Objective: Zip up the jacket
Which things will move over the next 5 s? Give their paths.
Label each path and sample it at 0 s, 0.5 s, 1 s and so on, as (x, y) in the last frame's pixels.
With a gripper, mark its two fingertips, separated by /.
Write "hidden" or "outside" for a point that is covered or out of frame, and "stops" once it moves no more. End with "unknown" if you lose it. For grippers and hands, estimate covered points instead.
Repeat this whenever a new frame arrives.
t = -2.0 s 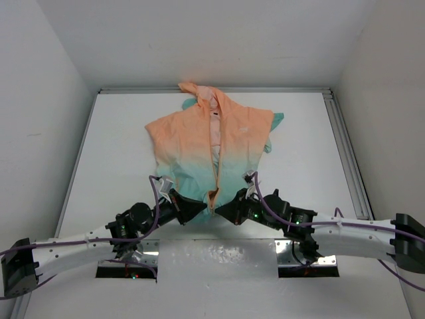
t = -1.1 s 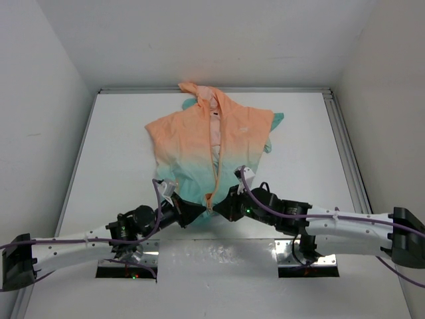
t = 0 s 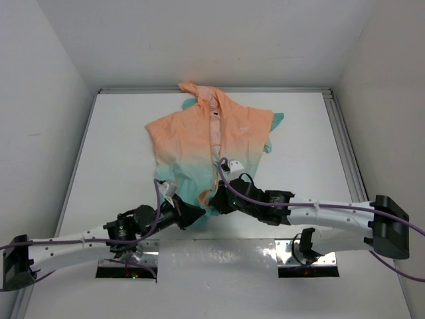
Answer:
robot's left gripper: (205, 210)/(205, 210) (207, 212)/(207, 212) (214, 226)/(214, 226) (214, 234)/(214, 234) (212, 238)/(212, 238) stops
robot's right gripper: (211, 199)/(211, 199) (215, 203)/(215, 203) (219, 216)/(219, 216) (221, 220)/(223, 219) (225, 229)/(225, 229) (217, 239)/(221, 237) (220, 238)/(224, 237) (218, 239)/(223, 237) (217, 240)/(221, 239) (215, 240)/(221, 239) (212, 240)/(218, 238)

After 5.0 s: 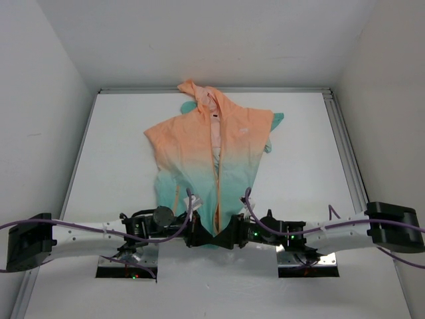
orange and teal jacket: (211, 159) (211, 160) (211, 161) (211, 161) (212, 160) (222, 145) stops
robot's left gripper: (215, 239)/(215, 239) (214, 239)/(214, 239) (203, 222)/(212, 229) (169, 186)/(173, 185) (185, 167)/(188, 167) (199, 138)/(207, 136) (194, 206)/(194, 206) (194, 217)/(198, 217) (196, 210)/(201, 210) (199, 210)/(201, 210) (204, 210)/(204, 210)
robot's right gripper: (212, 241)/(218, 238) (213, 240)/(218, 239) (221, 239)/(227, 238) (228, 232)/(228, 232) (230, 228)/(230, 228) (228, 212)/(229, 211) (228, 217)/(228, 217) (228, 220)/(228, 220) stops

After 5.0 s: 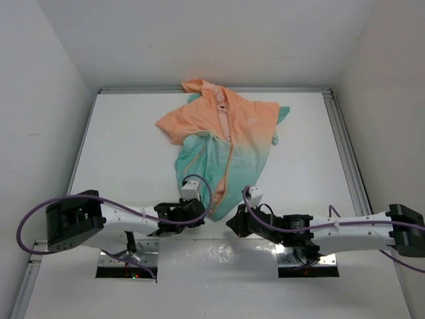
robot's right gripper: (227, 222)/(227, 222) (214, 221)/(216, 220) (214, 218)/(217, 216) (214, 217)/(219, 215) (213, 219)/(218, 216) (214, 217)/(218, 215) (218, 215)/(218, 215) (210, 225)/(216, 220) (214, 220)/(220, 216) (214, 217)/(219, 214) (215, 215)/(215, 215)

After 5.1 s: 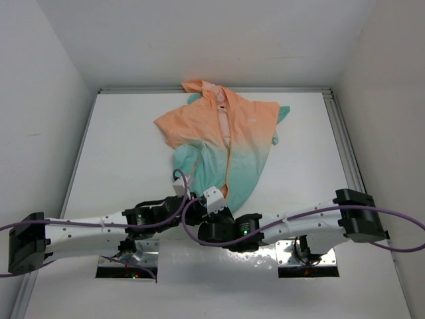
robot's left gripper: (210, 211)/(210, 211) (210, 212)/(210, 212) (208, 216)/(208, 216) (208, 218)/(208, 218) (209, 219)/(209, 219) (210, 221)/(210, 221) (210, 222)/(210, 222) (211, 222)/(211, 222) (211, 222)/(211, 222) (210, 222)/(210, 222) (210, 224)/(214, 226)
robot's right gripper: (215, 215)/(215, 215) (220, 213)/(220, 213) (220, 211)/(220, 211) (226, 217)/(233, 211) (220, 223)/(225, 216) (219, 224)/(224, 217) (216, 224)/(221, 218) (216, 222)/(219, 219) stops

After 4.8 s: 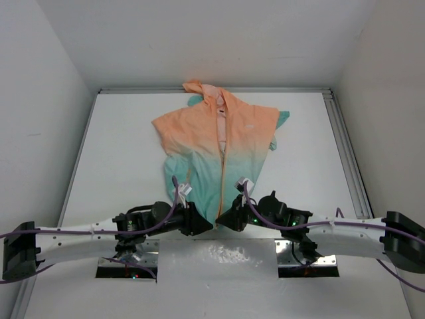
robot's left gripper: (209, 223)/(212, 224) (213, 225)/(214, 225) (213, 223)/(213, 223) (211, 229)/(211, 229) stops
robot's right gripper: (217, 219)/(217, 219) (217, 219)/(217, 219) (218, 213)/(219, 213) (224, 198)/(224, 198) (220, 225)/(225, 216) (217, 231)/(220, 222) (215, 230)/(217, 224) stops

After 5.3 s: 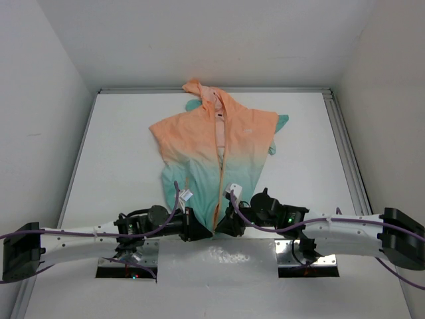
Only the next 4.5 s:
orange and teal jacket: (216, 157) (216, 157) (216, 157) (216, 156) (215, 155) (219, 151) (220, 165) (223, 170) (224, 176) (224, 176)
robot's left gripper: (212, 233)/(212, 233) (212, 233)/(212, 233) (211, 230)/(211, 230) (213, 225)/(213, 225) (210, 225)/(210, 225) (150, 177)/(150, 177) (127, 176)/(127, 176) (120, 176)/(122, 174) (136, 164)/(156, 161) (169, 163)/(190, 167)
robot's right gripper: (216, 228)/(216, 226) (216, 228)/(216, 227) (217, 224)/(217, 224) (217, 213)/(217, 213) (227, 177)/(227, 177) (271, 88)/(271, 88) (296, 87)/(296, 87) (309, 84)/(309, 84) (299, 76)/(324, 87) (271, 170)/(287, 169)

